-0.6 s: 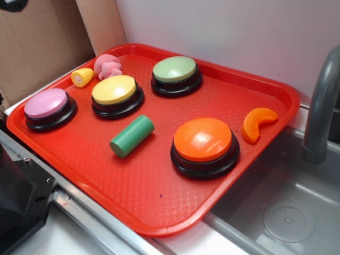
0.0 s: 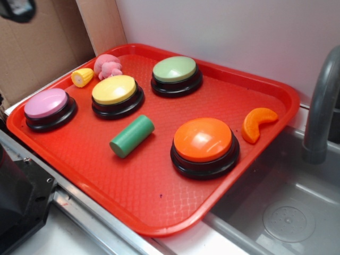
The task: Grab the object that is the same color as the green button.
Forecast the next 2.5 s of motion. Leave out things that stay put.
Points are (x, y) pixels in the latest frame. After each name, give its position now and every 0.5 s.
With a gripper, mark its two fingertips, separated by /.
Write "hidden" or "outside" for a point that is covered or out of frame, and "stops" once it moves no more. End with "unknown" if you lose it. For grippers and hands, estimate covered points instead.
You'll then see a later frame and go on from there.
robot's right gripper: (9, 14)/(34, 22) (78, 63)/(109, 72) (112, 109)/(145, 122) (127, 131)/(156, 147) (129, 135)/(150, 147) (130, 135)/(150, 147)

